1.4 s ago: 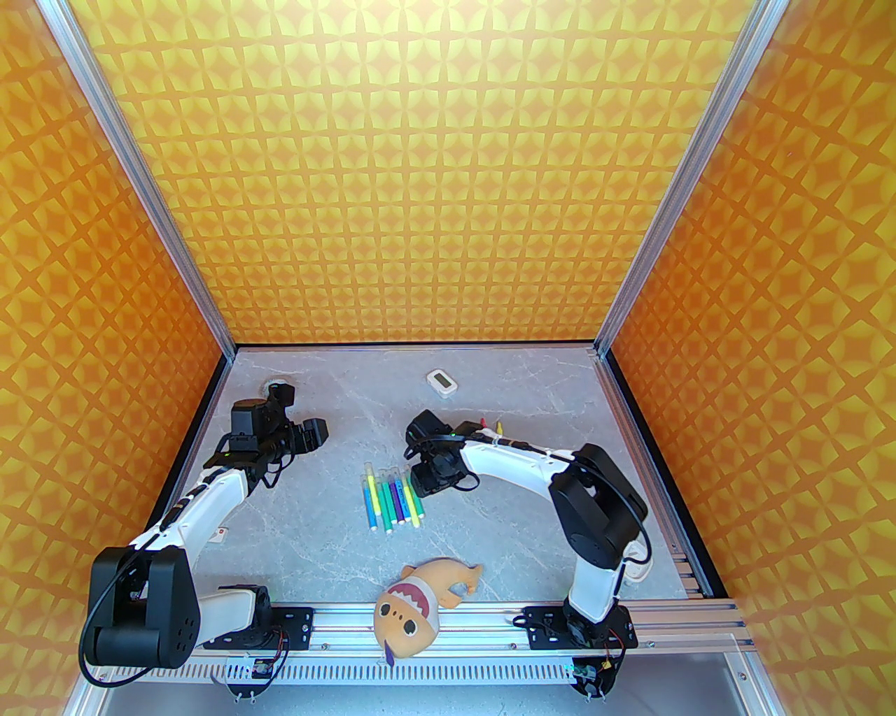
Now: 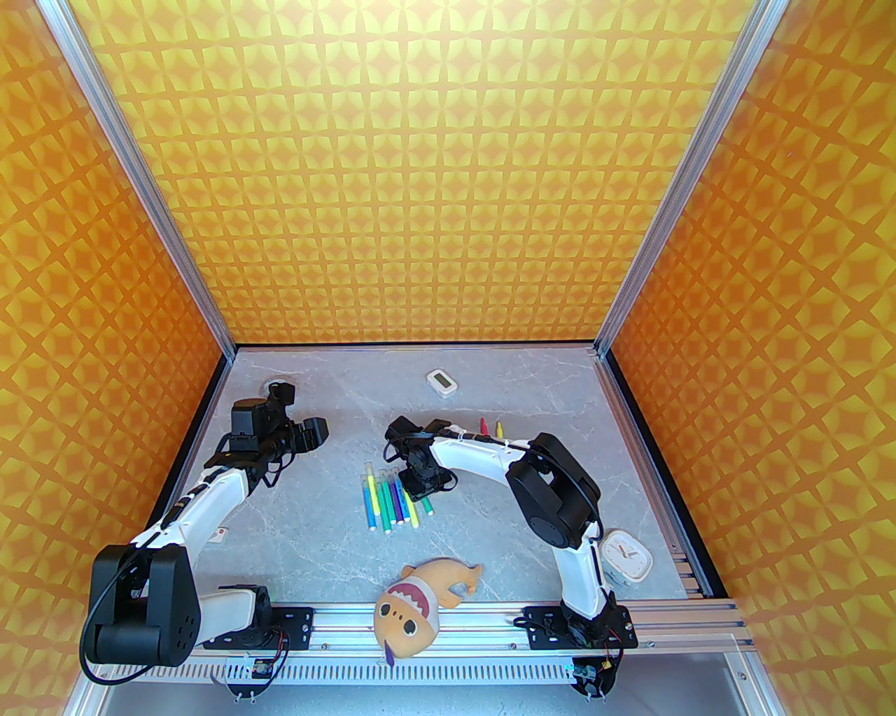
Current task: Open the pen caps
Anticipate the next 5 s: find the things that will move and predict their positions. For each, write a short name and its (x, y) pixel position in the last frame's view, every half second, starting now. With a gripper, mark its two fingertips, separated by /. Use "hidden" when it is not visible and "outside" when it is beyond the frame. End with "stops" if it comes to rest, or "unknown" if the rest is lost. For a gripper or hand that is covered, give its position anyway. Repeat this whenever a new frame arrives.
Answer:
green marker pen: (421, 492) (420, 491) (419, 490) (414, 482) (404, 465) (394, 455) (392, 451) (392, 449) stops
clear cap of green pen: hidden hidden hidden hidden (395, 443) (386, 431) (385, 427) (385, 425) stops
left gripper: (329, 429)/(329, 436) (332, 431)/(332, 438) (334, 433)/(334, 440) (347, 433)/(347, 440) (374, 428)/(374, 437) (387, 424)/(387, 434) (391, 421)/(391, 431) (391, 420)/(391, 429) (392, 420)/(392, 427) stops
right gripper: (417, 498)/(427, 495) (417, 496)/(426, 493) (416, 495)/(425, 492) (411, 486)/(419, 483) (401, 471)/(408, 468) (393, 462)/(400, 459) (391, 458)/(398, 455) stops

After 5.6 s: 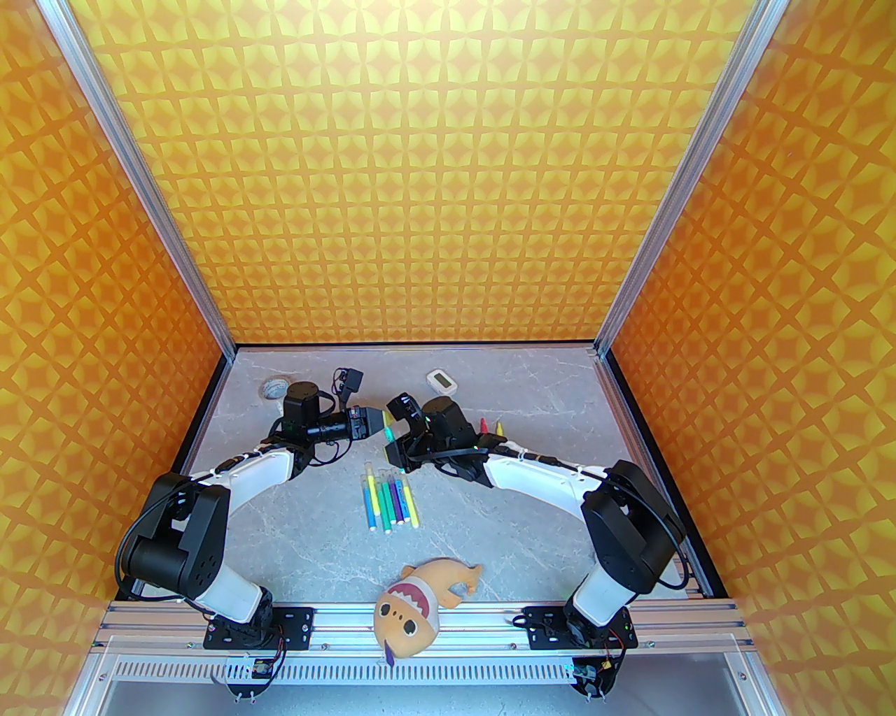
green marker pen: (395, 446) (425, 446) (455, 446) (495, 433) (510, 432) (514, 434) stops
clear cap of green pen: (386, 420) (364, 414) (341, 408) hidden hidden hidden hidden hidden hidden hidden (301, 452)
left gripper: (392, 417)/(392, 421) (367, 412)/(367, 416) (341, 408)/(341, 411) (308, 426)/(306, 429) (298, 441)/(295, 444) (298, 448)/(295, 450) stops
right gripper: (393, 456)/(402, 453) (423, 454)/(430, 452) (452, 452)/(459, 451) (493, 438)/(500, 437) (507, 437)/(514, 436) (512, 440)/(519, 439) (511, 443)/(518, 441) (509, 443)/(519, 442) (508, 443)/(519, 442) (507, 440)/(518, 439) (482, 446)/(493, 444)

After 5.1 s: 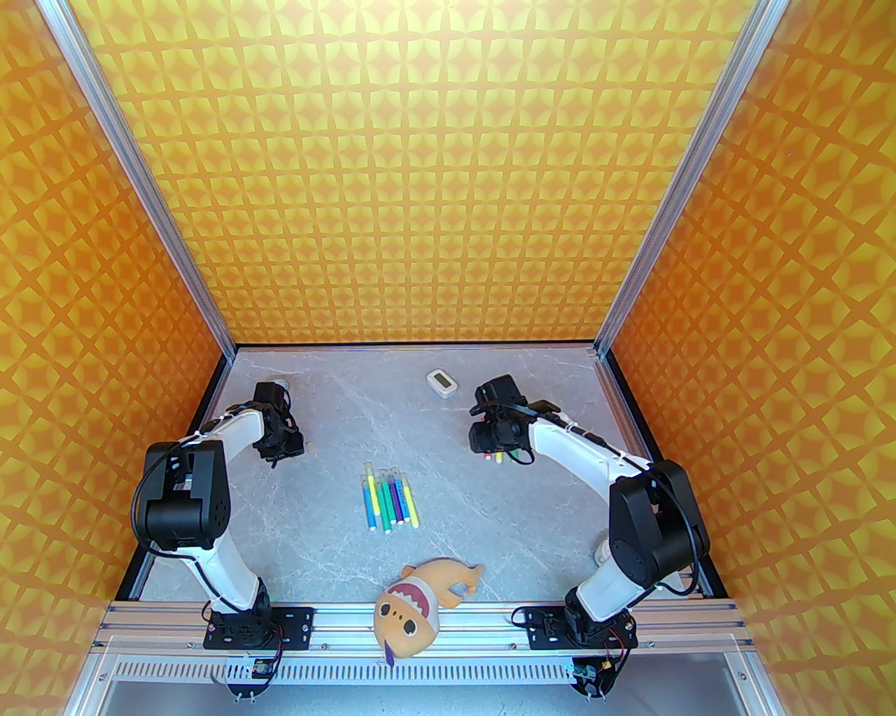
yellow marker pen: (410, 502) (410, 502) (410, 502) (410, 502) (412, 502) (415, 501) (418, 496) (418, 480) (410, 462) (401, 455) (399, 453)
clear cap of yellow pen: (405, 478) (405, 478) (405, 478) hidden hidden hidden hidden hidden (401, 439) (393, 431) (392, 429)
left gripper: (304, 446)/(295, 450) (314, 436)/(308, 443) (332, 428)/(330, 436) (333, 427)/(333, 435) (333, 426)/(333, 434) (333, 427)/(333, 435) (335, 427)/(335, 435) (347, 429)/(347, 437) (373, 429)/(373, 438) (393, 427)/(393, 436) (398, 427)/(398, 434)
right gripper: (476, 447)/(487, 446) (440, 472)/(450, 471) (414, 497)/(423, 495) (405, 506)/(415, 503) (407, 507)/(417, 504) (411, 505)/(421, 502) (415, 500)/(423, 497) (416, 486)/(424, 483) (409, 469)/(416, 466) (401, 462)/(408, 459) (398, 460)/(405, 457)

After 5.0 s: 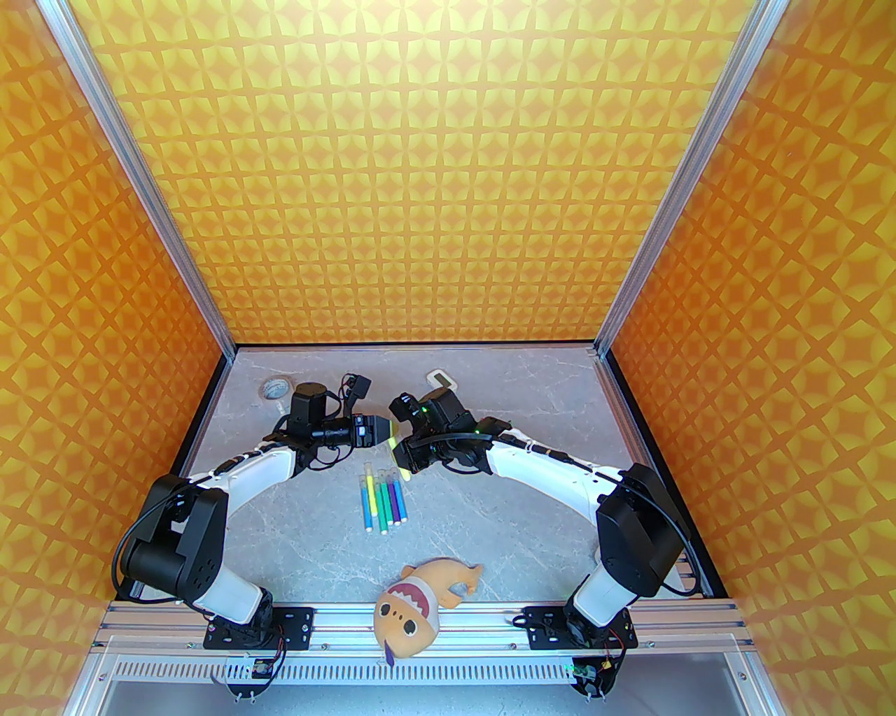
yellow marker pen: (399, 453) (398, 452) (398, 449) (399, 447) (408, 453) (427, 461) (489, 435) (519, 435) (524, 437) stops
clear cap of yellow pen: (392, 429) (392, 427) (392, 423) (393, 421) (384, 416) (361, 400) (328, 414) hidden hidden hidden hidden
left gripper: (398, 427)/(398, 434) (398, 426)/(398, 430) (398, 421)/(398, 426) (400, 419)/(400, 423) (390, 415)/(390, 419) (364, 400)/(364, 403) (314, 425)/(312, 427) (291, 445)/(289, 448) (290, 452)/(287, 455) stops
right gripper: (398, 460)/(405, 457) (397, 459)/(404, 457) (396, 459)/(404, 456) (398, 461)/(406, 458) (408, 467)/(416, 465) (428, 475)/(435, 473) (487, 446)/(494, 444) (516, 442)/(523, 441) (521, 444)/(528, 442) stops

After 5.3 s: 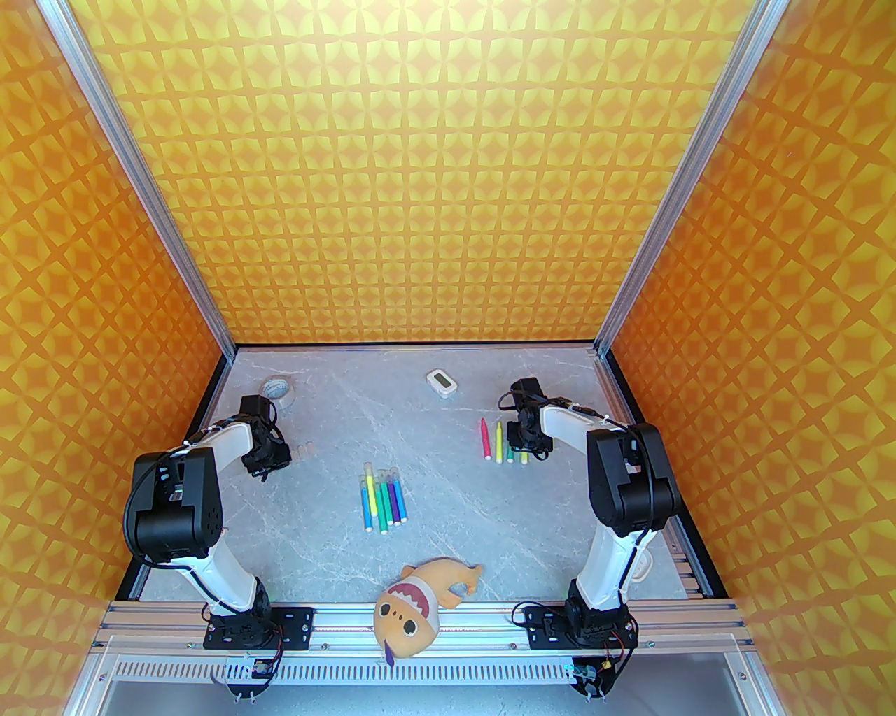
blue marker pen: (399, 498) (399, 498) (399, 498) (399, 498) (399, 498) (400, 499) (403, 498) (406, 497) (414, 487) (410, 470) (402, 459)
clear cap of blue pen: (395, 475) (395, 475) (395, 475) (395, 475) hidden hidden hidden hidden hidden (399, 440) (394, 436)
left gripper: (291, 455)/(287, 457) (292, 453)/(286, 460) (297, 452)/(290, 460) (297, 448)/(291, 457) (309, 436)/(305, 445) (316, 428)/(314, 437) (318, 427)/(316, 435) (320, 427)/(318, 435) (328, 426)/(327, 434) (359, 423)/(359, 432) (381, 422)/(381, 430)
right gripper: (519, 447)/(529, 446) (518, 443)/(529, 441) (489, 443)/(500, 442) (431, 470)/(443, 469) (405, 489)/(415, 486) (398, 499)/(407, 496) (400, 501)/(409, 498) (403, 500)/(412, 497) (411, 491)/(419, 488) (407, 474)/(416, 471) (400, 464)/(408, 461)

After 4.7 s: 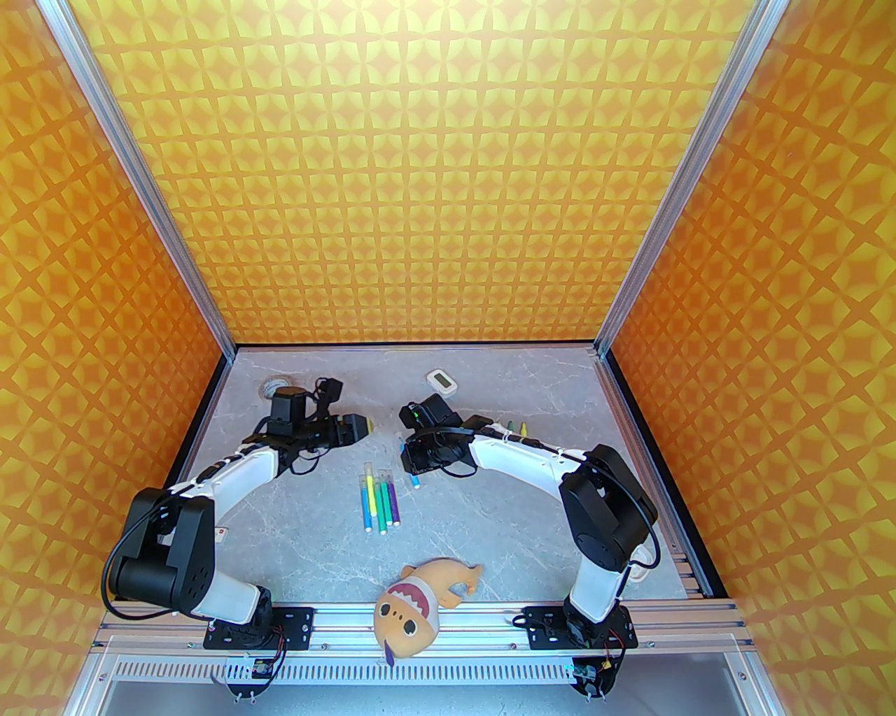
blue marker pen: (407, 463) (399, 457) (393, 452) (393, 450) (393, 448) (395, 447) (403, 461) (413, 477) (482, 439) (529, 435) (531, 439)
clear cap of blue pen: (399, 440) (391, 433) (387, 427) (387, 425) (388, 423) (389, 421) (380, 409) (368, 394) hidden hidden hidden
left gripper: (374, 422)/(374, 431) (385, 421)/(385, 430) (392, 421)/(392, 428) (393, 420)/(393, 426) (395, 420)/(395, 424) (396, 418)/(396, 423) (386, 407)/(386, 411) (372, 393)/(372, 397) (312, 417)/(311, 420) (286, 446)/(283, 449) (286, 452)/(283, 455)
right gripper: (405, 467)/(413, 464) (397, 462)/(404, 459) (392, 458)/(399, 455) (392, 457)/(400, 454) (392, 456)/(400, 453) (393, 456)/(401, 453) (402, 468)/(409, 465) (412, 482)/(419, 480) (479, 446)/(486, 443) (526, 439)/(533, 439) (528, 443)/(535, 443)

